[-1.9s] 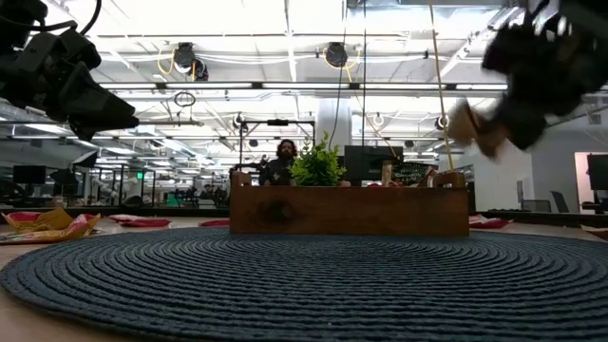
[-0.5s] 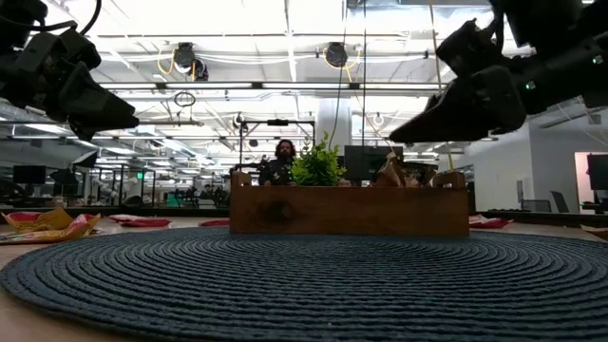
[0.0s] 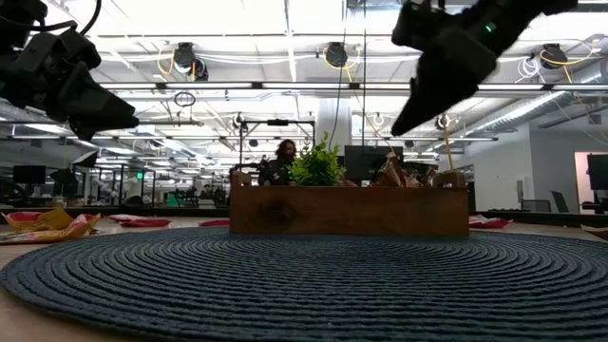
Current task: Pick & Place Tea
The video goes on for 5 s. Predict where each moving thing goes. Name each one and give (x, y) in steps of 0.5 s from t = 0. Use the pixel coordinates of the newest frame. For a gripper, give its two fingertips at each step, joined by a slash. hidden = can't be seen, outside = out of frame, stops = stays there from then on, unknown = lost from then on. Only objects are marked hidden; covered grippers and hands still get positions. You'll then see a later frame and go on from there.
tan tea packet: (399, 178) (397, 182) (398, 178) (408, 167) (424, 153) (423, 157) (404, 187) (406, 183) (408, 185) (410, 187) (412, 189)
robot's right gripper: (390, 134)/(390, 136) (383, 176)/(386, 175) (380, 176)/(381, 175) (396, 123)/(396, 124) (429, 108)/(429, 108) (417, 120)/(417, 120) (403, 159)/(403, 159) (406, 155)/(406, 154) (399, 141)/(399, 139) (400, 138)/(394, 135) (413, 196)/(413, 196)

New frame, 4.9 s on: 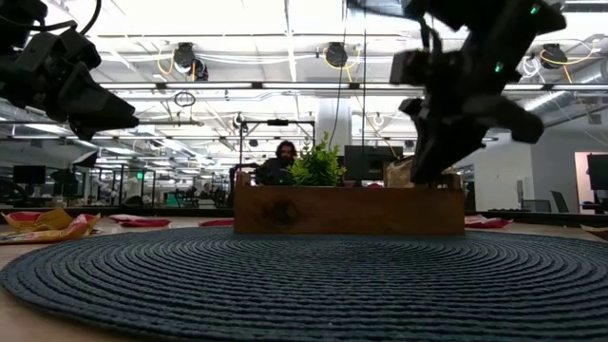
tan tea packet: (411, 188) (416, 192) stops
tan tea packet: (601, 232) (602, 232) (603, 233) (603, 233) (603, 233) (603, 233) (603, 233) (603, 233) (603, 233) (545, 228) (529, 228)
wooden box: (350, 208) (357, 208) (365, 209) stops
robot's right gripper: (412, 188)/(412, 188) (412, 202)/(412, 202) (410, 222)/(410, 222) (397, 207)/(397, 207) (433, 125)/(433, 125) (525, 37)/(516, 42) outside outside outside outside (500, 166)/(500, 166)

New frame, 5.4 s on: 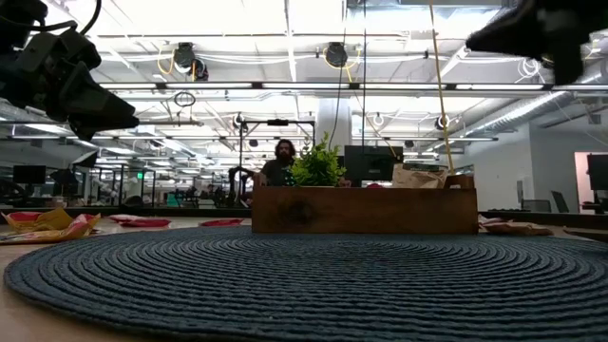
tan tea packet: (517, 228) (517, 228) (517, 228) (517, 228) (514, 218) (507, 193) (499, 167) (421, 136) (415, 164) (411, 178) (410, 178)
robot's right gripper: (467, 42)/(467, 42) (452, 14)/(460, 11) (465, 95)/(455, 99) (527, 210)/(509, 202) (527, 248)/(512, 235) (533, 245)/(532, 244) (520, 179)/(520, 179) (423, 142)/(423, 142) (417, 170)/(416, 169) (411, 173)/(408, 163) (404, 171)/(400, 161)

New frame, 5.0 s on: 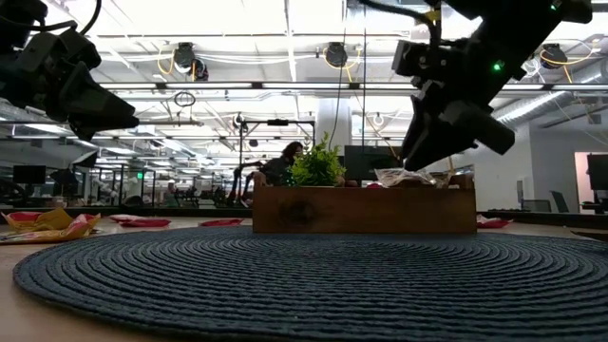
tan tea packet: (410, 178) (405, 182) (405, 182) (406, 182) (406, 171) (406, 155) (424, 159) (411, 178) (402, 191) stops
wooden box: (365, 208) (359, 208) (360, 208) (361, 208) (362, 208) (362, 208) (362, 208) (357, 208) (353, 208) stops
robot's right gripper: (404, 171)/(400, 161) (420, 204)/(417, 197) (431, 158)/(428, 154) (430, 173)/(429, 172) (417, 167)/(417, 168) (411, 139)/(411, 139) (427, 143)/(427, 143) (413, 175)/(413, 175) (403, 170)/(401, 168) (400, 140)/(397, 136) (409, 181)/(409, 181)

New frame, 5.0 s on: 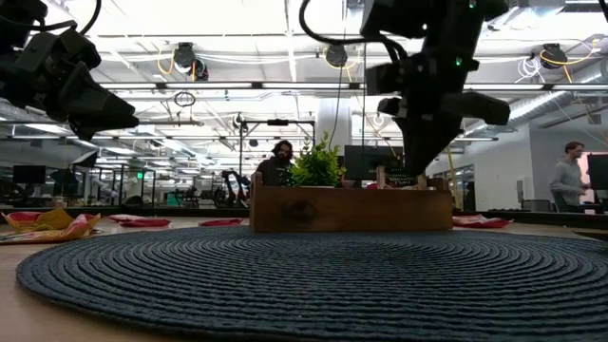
tan tea packet: (401, 194) (408, 195) (414, 193) stops
tan tea packet: (598, 235) (598, 235) (598, 235) (598, 235) (598, 235) (598, 235) (598, 235) (600, 244) (601, 244) (604, 242) (544, 219)
wooden box: (351, 208) (357, 208) (363, 207) stops
robot's right gripper: (409, 181)/(409, 181) (413, 205)/(413, 205) (421, 218)/(421, 218) (411, 210)/(411, 210) (420, 165)/(420, 165) outside outside/(587, 100) outside outside outside (585, 150)/(584, 150)

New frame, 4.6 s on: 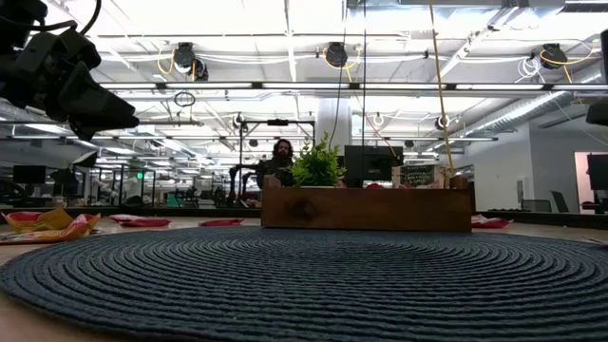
tan tea packet: (604, 241) (529, 214) (453, 186) (408, 172) (409, 178) (422, 175) (423, 176) (422, 182) (417, 192) (415, 196) (420, 194)
robot's right gripper: outside (512, 119)/(512, 119) (415, 166)/(415, 166) (407, 177)/(407, 177) (413, 190)/(414, 182) (432, 162)/(435, 155) (416, 154)/(416, 151) (409, 171)/(409, 171) (422, 221)/(422, 221) (416, 202)/(416, 202) (415, 201)/(415, 201)

